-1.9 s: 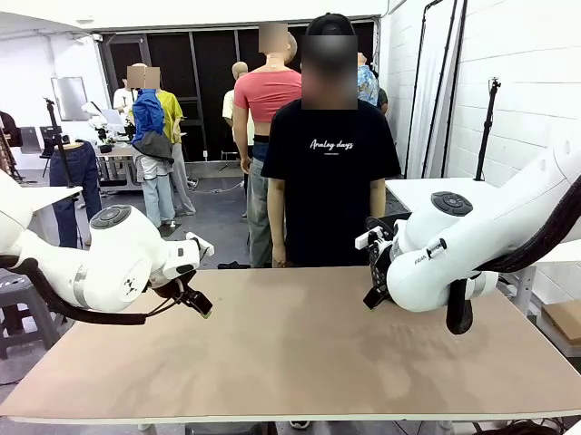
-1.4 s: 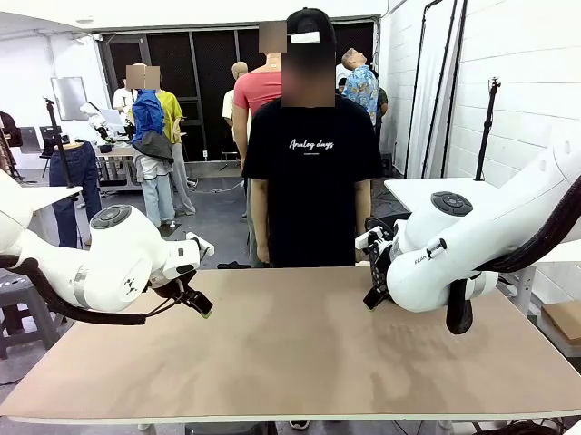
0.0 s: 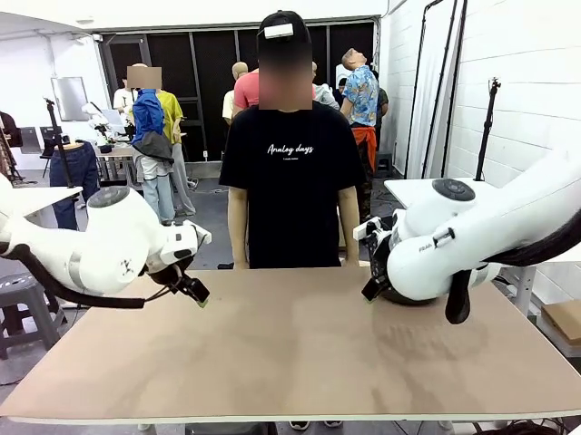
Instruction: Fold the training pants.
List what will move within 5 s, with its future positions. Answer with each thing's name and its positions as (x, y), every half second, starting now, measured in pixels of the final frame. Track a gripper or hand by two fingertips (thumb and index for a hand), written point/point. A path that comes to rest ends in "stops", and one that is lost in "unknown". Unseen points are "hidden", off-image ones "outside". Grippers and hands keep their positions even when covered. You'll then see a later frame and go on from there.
gray training pants: hidden (411, 264) (411, 264) (411, 264) (411, 264) (411, 264) (411, 264) (412, 259) (412, 211) (372, 144) (294, 145)
hand on the left: (248, 275)/(244, 285) (253, 275)/(249, 285) (262, 275)/(259, 285) (285, 269)/(281, 280) (338, 239)/(339, 244) (391, 213)/(399, 210) (405, 237)/(413, 238) (414, 244)/(422, 246) (401, 191)/(408, 193) (336, 111)/(339, 113) (255, 87)/(253, 82)
hand on the right: (346, 270)/(350, 280) (347, 270)/(351, 280) (355, 269)/(359, 279) (363, 268)/(367, 277) outside outside outside outside outside (359, 253)/(364, 263) (338, 216)/(340, 230)
robot's left gripper: (205, 304)/(179, 291) (202, 274)/(175, 261) (197, 266)/(169, 252) (196, 261)/(168, 247) stops
robot's right gripper: (394, 283)/(369, 300) (402, 252)/(376, 268) (405, 236)/(379, 253) stops

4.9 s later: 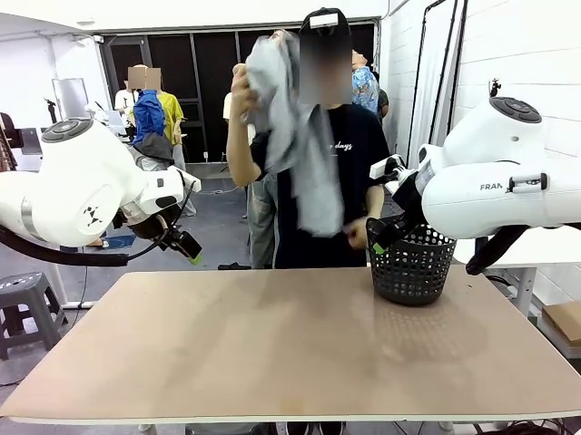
gray training pants: (296, 131) (285, 200) (291, 201) (298, 201) (302, 216) (302, 227) (293, 222) (299, 221) (316, 223) (324, 226) (312, 237)
hand on the left: (250, 74)/(247, 68) (279, 138)/(280, 137) (281, 140)/(279, 140) (284, 142)/(279, 142) (292, 150)/(293, 148) (294, 154)/(300, 154) (278, 144)/(281, 153) (282, 139)/(286, 145) (308, 150)/(316, 155) (298, 159)/(308, 166) (273, 162)/(282, 171)
hand on the right: (345, 229)/(350, 241) (310, 160)/(300, 187) (322, 153)/(308, 176) (334, 146)/(316, 166) (315, 153)/(303, 165) (304, 168)/(297, 174) (322, 204)/(317, 213) (329, 194)/(323, 202) (320, 166)/(309, 173) (325, 159)/(314, 169) (340, 188)/(334, 202)

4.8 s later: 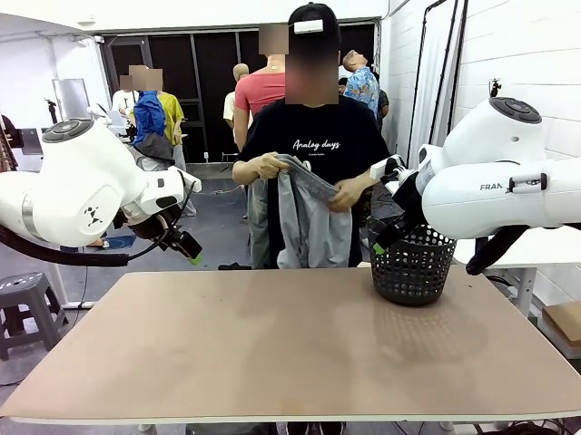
gray training pants: (314, 231) (309, 247) (298, 216) (287, 186) (290, 189) (296, 194) (302, 199) (307, 202) (312, 204) (311, 201) (308, 197)
hand on the left: (281, 158)/(290, 166) (262, 168)/(270, 178) (235, 130)/(241, 142) (207, 92)/(213, 107) (209, 87)/(214, 100) (228, 87)/(237, 92) (258, 93)/(274, 91) (270, 98)/(283, 99) (281, 102)/(291, 107) (270, 118)/(276, 138) (294, 109)/(304, 124)
hand on the right: (336, 186)/(330, 200) (346, 192)/(340, 206) (350, 140)/(343, 148) (354, 87)/(347, 90) (358, 84)/(351, 90) (352, 84)/(344, 99) (338, 89)/(327, 113) (338, 92)/(322, 116) (337, 96)/(317, 119) (338, 93)/(320, 117) (330, 101)/(308, 119)

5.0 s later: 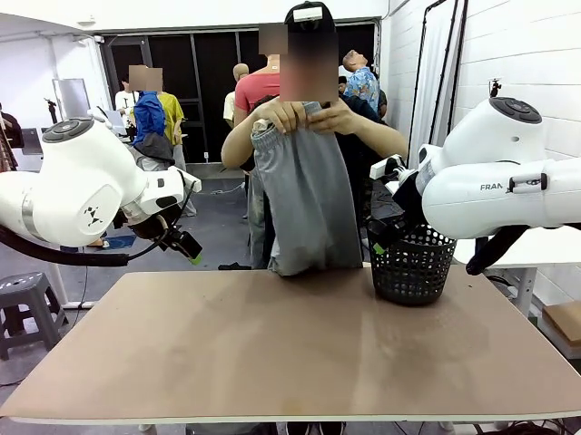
gray training pants: (308, 197) (299, 191) (295, 188) (297, 189) (299, 192) (300, 199) (292, 210) (292, 213) (290, 202) (290, 194) (291, 201)
hand on the left: (294, 109)/(304, 124) (291, 92)/(301, 104) (287, 88)/(296, 100) (292, 89)/(301, 101) (299, 101)/(308, 113) (294, 120)/(300, 139) (283, 142)/(288, 157) (294, 143)/(299, 158) (299, 125)/(300, 142) (298, 110)/(298, 127) (297, 119)/(297, 139)
hand on the right: (330, 101)/(308, 119) (329, 207)/(323, 220) (336, 236)/(332, 249) (350, 243)/(350, 252) (336, 148)/(329, 154) (319, 120)/(306, 131) (316, 141)/(304, 154) (307, 135)/(320, 156) (348, 212)/(349, 231) (359, 257)/(364, 266) outside
robot's right gripper: (405, 233)/(378, 250) (405, 233)/(378, 250) (405, 233)/(378, 250) (405, 233)/(378, 250) (405, 233)/(378, 250) (405, 233)/(378, 250) (405, 233)/(378, 250) (405, 233)/(378, 250) (405, 233)/(378, 250) (407, 237)/(384, 256) (410, 233)/(394, 256)

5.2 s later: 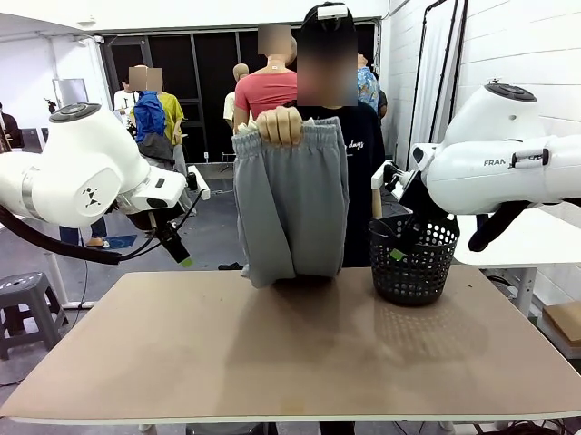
gray training pants: (291, 203) (296, 214) (296, 218) (297, 219) (298, 219) (300, 219) (301, 219) stops
hand on the left: (296, 123)/(296, 143) (304, 140)/(304, 160) (305, 145)/(304, 165) (306, 147)/(305, 167) (308, 147)/(307, 168) (310, 148)/(310, 168) (312, 147)/(311, 166) (314, 149)/(313, 169) (313, 148)/(312, 168) (317, 147)/(316, 166) (322, 147)/(321, 167)
robot's left gripper: (188, 263)/(173, 239) (188, 263)/(174, 239) (178, 267)/(171, 239) (179, 278)/(177, 249) (185, 284)/(183, 255) (194, 277)/(191, 248) (217, 268)/(218, 238) (228, 261)/(232, 232) (229, 263)/(233, 234) (237, 257)/(238, 229) (244, 253)/(247, 225)
robot's right gripper: (410, 232)/(395, 256) (410, 232)/(395, 256) (414, 233)/(403, 259) (402, 243)/(397, 270) (398, 246)/(394, 273) (393, 239)/(389, 266) (379, 232)/(376, 257) (367, 222)/(368, 247) (366, 226)/(367, 250) (356, 228)/(359, 252) (349, 220)/(350, 243)

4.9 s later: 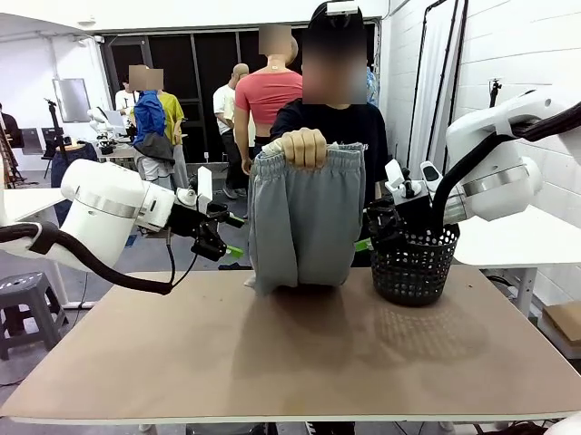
hand on the left: (321, 147)/(320, 166) (323, 150)/(322, 169) (323, 152)/(322, 172) (323, 152)/(322, 173) (324, 152)/(323, 172) (325, 151)/(324, 171) (327, 151)/(326, 171) (328, 151)/(326, 171) (328, 150)/(326, 171) (334, 153)/(330, 164) (338, 129)/(328, 121)
robot's left gripper: (242, 253)/(245, 225) (253, 252)/(258, 226) (268, 236)/(268, 211) (276, 232)/(276, 206) (279, 221)/(276, 198) (291, 222)/(285, 203) (299, 212)/(292, 193) (303, 203)/(298, 191) (301, 197)/(300, 193) stops
robot's right gripper: (350, 222)/(352, 245) (346, 215)/(348, 239) (341, 213)/(344, 238) (338, 208)/(342, 234) (335, 202)/(340, 226) (332, 195)/(337, 216) (329, 194)/(335, 213) (324, 191)/(328, 203) (324, 194)/(325, 197) stops

